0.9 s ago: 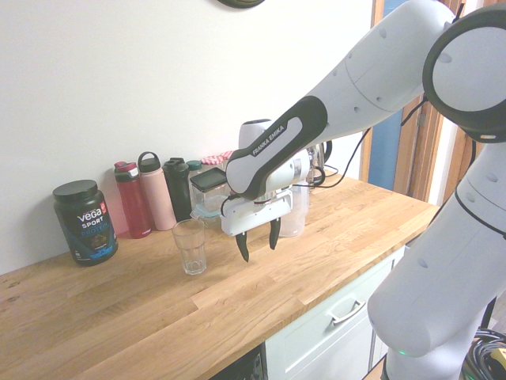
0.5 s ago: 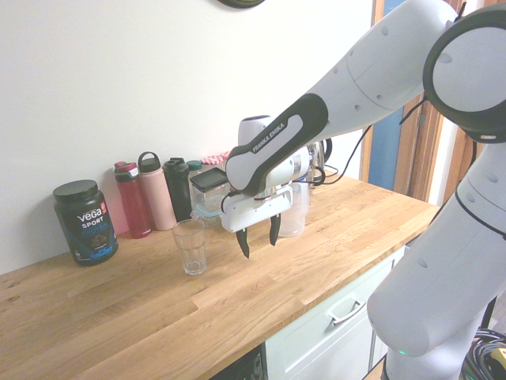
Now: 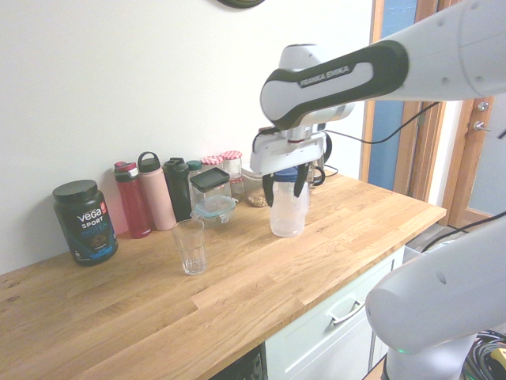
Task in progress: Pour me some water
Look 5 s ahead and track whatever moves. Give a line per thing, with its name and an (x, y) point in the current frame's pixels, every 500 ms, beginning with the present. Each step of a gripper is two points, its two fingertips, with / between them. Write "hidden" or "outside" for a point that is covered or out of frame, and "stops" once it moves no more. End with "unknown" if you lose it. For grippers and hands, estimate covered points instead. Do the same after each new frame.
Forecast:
clear pitcher with blue lid: (287, 199) (287, 199) (287, 199) (287, 199) (287, 199) (288, 199) (297, 187) (263, 197) (244, 201) (237, 199) (233, 199)
robot gripper: (270, 207)/(296, 197) (299, 207)/(323, 198) (292, 207)/(314, 197) (292, 204)/(311, 195) (294, 202)/(307, 196) (297, 203)/(303, 198) (312, 185)/(317, 183) (282, 188)/(286, 185) (262, 184)/(264, 181) (248, 180)/(250, 176) (240, 179)/(243, 176)

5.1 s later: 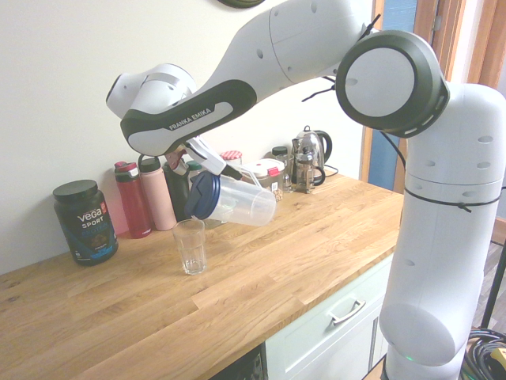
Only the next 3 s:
clear pitcher with blue lid: (232, 199) (231, 196) (248, 176) (285, 176) (294, 181) (292, 186) (292, 192)
robot gripper: (239, 179)/(241, 176) (241, 177)/(243, 174) (265, 158)/(268, 155) (302, 165)/(305, 162) (308, 175)/(312, 173) (304, 187)/(309, 184) (304, 195)/(309, 192)

